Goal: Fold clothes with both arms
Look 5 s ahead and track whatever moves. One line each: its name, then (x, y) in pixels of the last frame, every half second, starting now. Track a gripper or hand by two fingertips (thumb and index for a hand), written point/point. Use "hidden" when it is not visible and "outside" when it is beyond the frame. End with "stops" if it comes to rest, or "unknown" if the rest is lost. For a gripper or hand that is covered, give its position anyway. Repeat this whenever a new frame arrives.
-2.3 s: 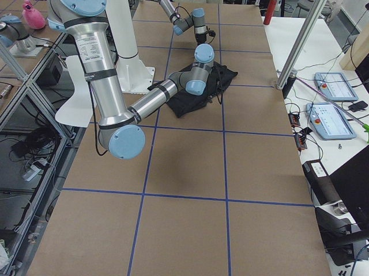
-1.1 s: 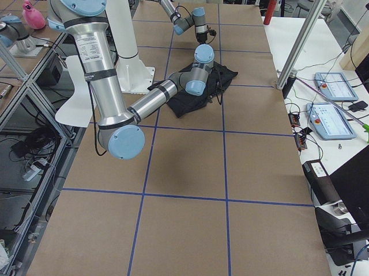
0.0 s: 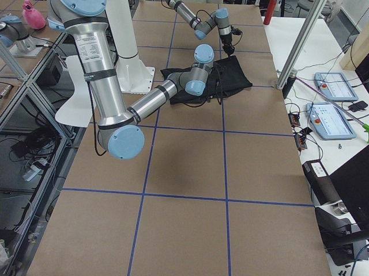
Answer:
human hand: outside (42, 174)/(48, 179) outside outside outside (9, 122)/(6, 127) outside outside outside outside outside
robot's left gripper: (230, 59)/(230, 59) (241, 61)/(241, 61) (246, 63)/(246, 63) (247, 64)/(247, 64) (247, 64)/(248, 64) (247, 64)/(248, 64) (252, 54)/(257, 55) (251, 47)/(257, 50) (245, 47)/(250, 49) (243, 46)/(247, 48) (240, 45)/(244, 47)
robot's right gripper: (208, 71)/(202, 85) (208, 71)/(202, 85) (208, 71)/(201, 85) (208, 72)/(201, 86) (208, 72)/(202, 86) (209, 72)/(202, 86) (209, 71)/(202, 85) (209, 71)/(202, 85) (206, 69)/(202, 83) (202, 71)/(201, 83) (192, 74)/(192, 84)

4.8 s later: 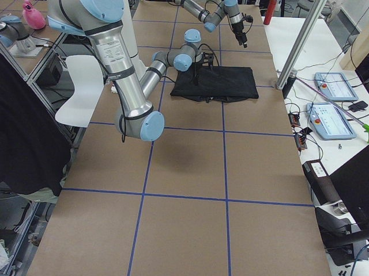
robot's right gripper: (197, 73)/(197, 85) (183, 76)/(184, 84) (177, 82)/(181, 89) (176, 86)/(180, 93) (176, 89)/(180, 95) (177, 91)/(181, 98) (179, 93)/(182, 100) (182, 95)/(186, 102) (183, 97)/(186, 105) (187, 87)/(190, 95) (196, 82)/(200, 90)

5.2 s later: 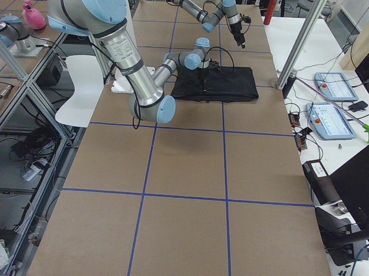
robot's right gripper: (201, 85)/(204, 93) (204, 89)/(207, 97) (201, 90)/(204, 98) (200, 92)/(203, 99) (203, 95)/(206, 103) (206, 100)/(209, 108) (210, 90)/(213, 99) (212, 83)/(216, 91) (214, 92)/(218, 100) (218, 95)/(222, 103) (220, 98)/(224, 106)

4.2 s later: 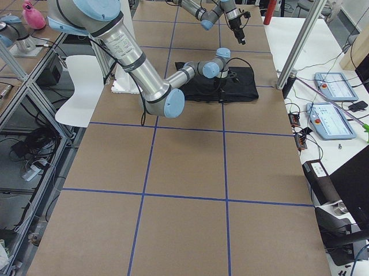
robot's left gripper: (240, 43)/(244, 44) (241, 43)/(244, 44) (241, 43)/(244, 44) (241, 42)/(244, 43) (234, 41)/(236, 41) (215, 43)/(217, 43) (191, 53)/(193, 53) (181, 61)/(182, 62) (177, 65)/(178, 67) stops
robot's right gripper: (216, 94)/(220, 102) (219, 96)/(223, 104) (222, 101)/(226, 109) (224, 92)/(228, 102) (215, 79)/(215, 90) (202, 73)/(201, 86) (199, 74)/(197, 87) (198, 73)/(196, 87) (198, 74)/(196, 87) (198, 74)/(196, 87) (195, 77)/(193, 90)

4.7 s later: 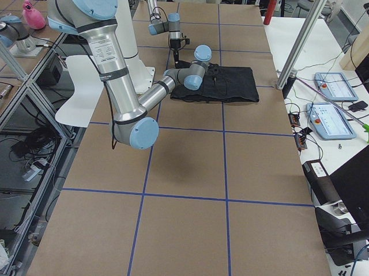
robot's right gripper: (198, 74)/(196, 87) (192, 79)/(190, 92) (182, 83)/(178, 94) (177, 86)/(173, 97) (176, 89)/(172, 100) (176, 89)/(172, 98) (176, 90)/(173, 98) (176, 91)/(173, 97) (175, 93)/(174, 95) (175, 92)/(175, 92) (173, 86)/(173, 86)

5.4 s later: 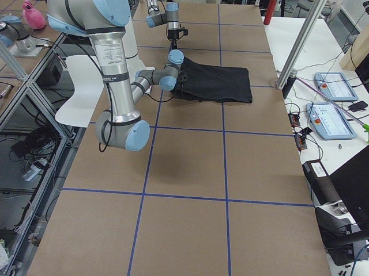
black garment: (210, 82) (208, 83) (205, 83) (211, 84) (215, 84) (218, 84) (221, 84) (224, 85) stops
robot's left gripper: (175, 59)/(175, 59) (170, 59)/(170, 59) (172, 55)/(172, 55) (193, 46)/(193, 46) (215, 54)/(215, 54) (225, 52)/(226, 52) (232, 57)/(232, 57) (236, 58)/(236, 58) (239, 60)/(239, 60) (240, 59)/(242, 59) (241, 54)/(246, 54)
robot's right gripper: (166, 86)/(166, 86) (160, 85)/(160, 85) (169, 81)/(169, 81) (188, 75)/(188, 75) (207, 78)/(207, 78) (223, 81)/(223, 81) (230, 85)/(230, 85) (235, 88)/(235, 88) (236, 88)/(236, 88) (239, 88)/(237, 90) (242, 82)/(236, 92)

